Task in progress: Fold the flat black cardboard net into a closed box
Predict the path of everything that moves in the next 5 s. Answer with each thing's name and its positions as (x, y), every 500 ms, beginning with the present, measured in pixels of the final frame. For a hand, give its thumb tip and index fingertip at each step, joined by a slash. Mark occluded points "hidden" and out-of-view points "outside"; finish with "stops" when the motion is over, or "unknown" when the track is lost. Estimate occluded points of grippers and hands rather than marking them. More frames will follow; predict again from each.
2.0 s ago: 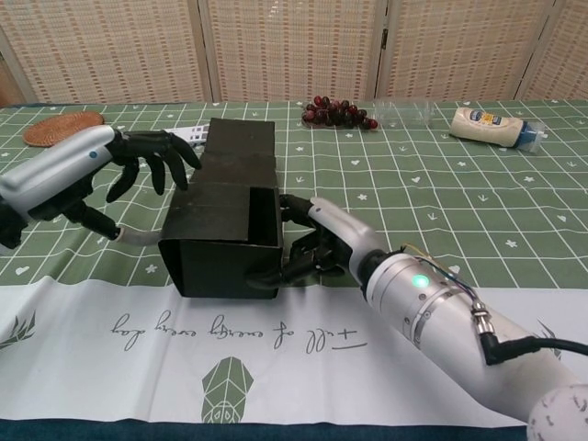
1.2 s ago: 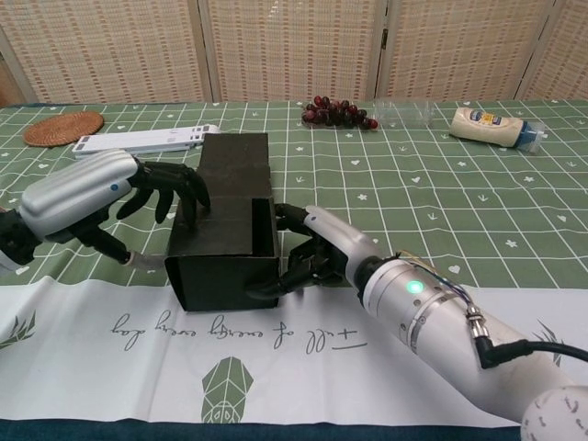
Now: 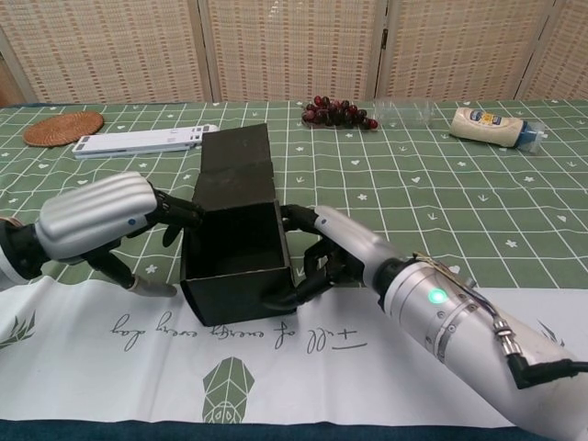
black cardboard box: (236, 236) (237, 240) (237, 241) (236, 237) (239, 232) (245, 229) (245, 230) (248, 235) stops
left robot hand: (176, 291)/(205, 225) (176, 300)/(207, 233) (176, 303)/(206, 235) (169, 303)/(200, 230) (156, 294)/(200, 209) (134, 274)/(196, 169) (101, 241)/(146, 119) (91, 235)/(119, 116) (109, 266)/(136, 163) (162, 292)/(183, 197) (199, 294)/(211, 205)
right robot hand: (262, 301)/(277, 211) (265, 301)/(277, 211) (266, 301)/(277, 211) (266, 297)/(277, 207) (267, 290)/(282, 203) (271, 287)/(287, 200) (277, 292)/(290, 197) (312, 290)/(316, 181) (358, 200)/(349, 73) (380, 158)/(373, 27) (399, 164)/(391, 35)

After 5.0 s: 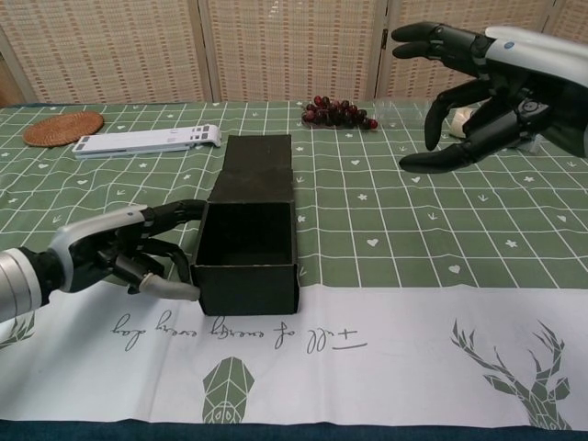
black cardboard box: (248, 235) (251, 234) (242, 221) (235, 193) (254, 188) (249, 208) (228, 218) (210, 223) (203, 227) (206, 224) (207, 224)
left robot hand: (199, 294)/(211, 205) (220, 290)/(213, 205) (210, 276)/(202, 198) (189, 256)/(186, 162) (202, 268)/(206, 167) (208, 268)/(202, 175) (195, 246)/(184, 170) (172, 243)/(172, 169) (134, 247)/(147, 161) (108, 247)/(132, 151) (96, 242)/(124, 141)
right robot hand: (399, 164)/(391, 35) (413, 168)/(406, 42) (418, 189)/(418, 97) (340, 194)/(354, 123) (284, 167)/(298, 108) (236, 147)/(252, 81) (207, 185)/(206, 94) (207, 221)/(181, 125) (223, 233)/(181, 150) (232, 233)/(197, 184) (230, 220)/(210, 194)

